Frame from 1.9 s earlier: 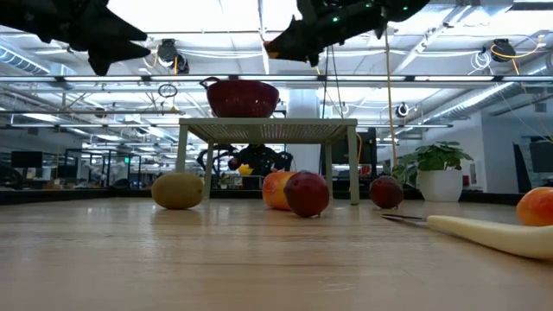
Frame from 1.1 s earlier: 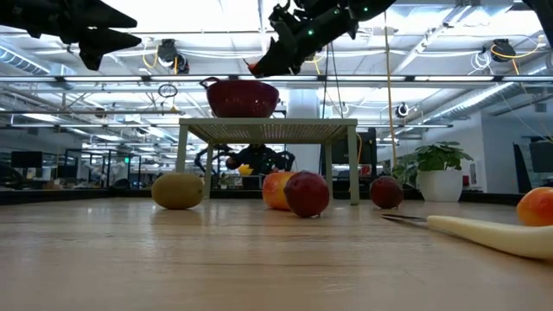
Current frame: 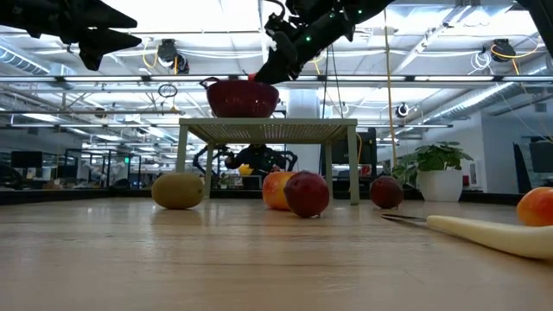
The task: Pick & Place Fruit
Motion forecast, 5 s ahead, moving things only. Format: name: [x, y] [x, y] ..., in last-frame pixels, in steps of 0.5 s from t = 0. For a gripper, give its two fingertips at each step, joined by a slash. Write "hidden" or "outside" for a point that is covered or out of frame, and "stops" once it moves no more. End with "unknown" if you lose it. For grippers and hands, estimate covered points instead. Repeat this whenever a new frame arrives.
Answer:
robot's right gripper: [252, 82]/[255, 84] [252, 81]/[255, 84] [252, 55]/[255, 58] [273, 31]/[273, 31] outside outside outside outside outside outside outside

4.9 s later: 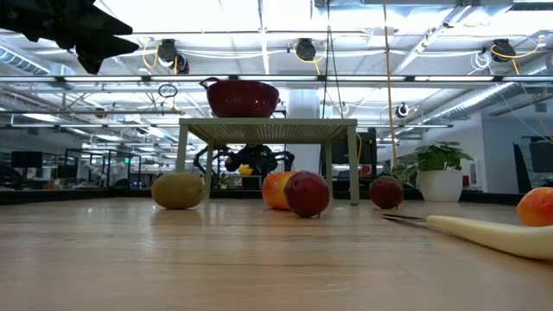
robot's right gripper: outside outside outside outside outside outside [444, 6]/[446, 20] outside outside outside outside

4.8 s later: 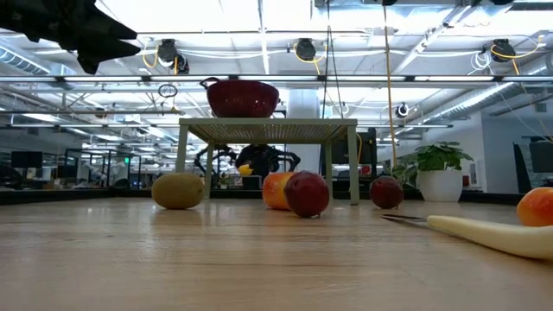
red strawberry: hidden hidden [292, 26] [269, 52] hidden hidden hidden hidden hidden hidden hidden
robot's left gripper: [142, 50]/[138, 36] [142, 52]/[139, 37] [141, 57]/[138, 43] [141, 57]/[138, 44] [141, 59]/[140, 47] stops
robot's right gripper: outside [320, 9]/[321, 10] [287, 21]/[288, 25] [262, 49]/[263, 52] [253, 74]/[255, 76] [251, 82]/[252, 84] [250, 81]/[253, 84] [259, 43]/[260, 44] [294, 6]/[294, 6] outside outside

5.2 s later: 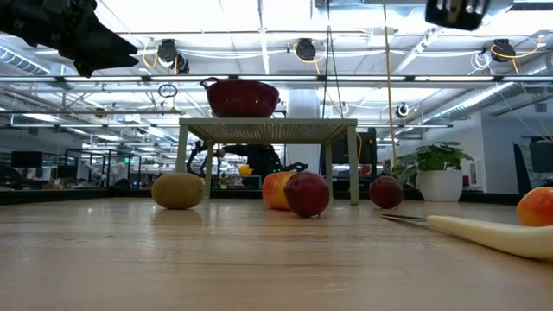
orange peach: [540, 209] [540, 209] [540, 209] [540, 209] [540, 209] [540, 209] [540, 209] [540, 209] [545, 210] [548, 210] [512, 183]
robot's right gripper: outside outside [521, 12]/[521, 12] outside outside [535, 102]/outside [532, 165]/outside [520, 184]/outside [543, 236]/outside [550, 238]/outside [539, 234]/outside

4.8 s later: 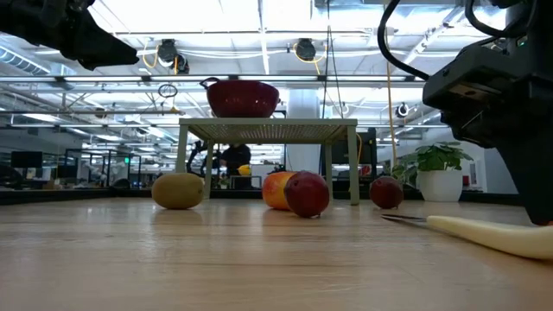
orange peach: [549, 210] [457, 143] [370, 76] [311, 14] [307, 22] [310, 20] [314, 13] [300, 13] [286, 14] [274, 17] [265, 35]
robot's right gripper: [541, 237]/outside [461, 182]/[492, 196] [346, 70]/[358, 88] [300, 3]/[304, 19] [299, 16]/[301, 29] [304, 13]/[305, 26] [309, 5]/[310, 18] outside/[301, 3] [270, 6]/[272, 15] [270, 11]/[271, 17] [262, 24]/[264, 32]

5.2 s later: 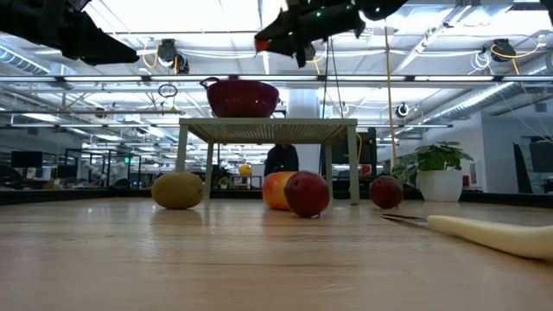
orange peach: [262, 42] [252, 72] hidden hidden hidden hidden hidden hidden hidden hidden hidden
robot's right gripper: [255, 37]/[257, 45] [245, 68]/[248, 74] [251, 84]/[254, 90] [252, 86]/[255, 92] [253, 87]/[255, 93] [252, 85]/[255, 93] [255, 69]/[258, 78] [283, 48]/[283, 48] [317, 39]/[317, 39] [369, 47]/[369, 47] [408, 98]/[408, 98]

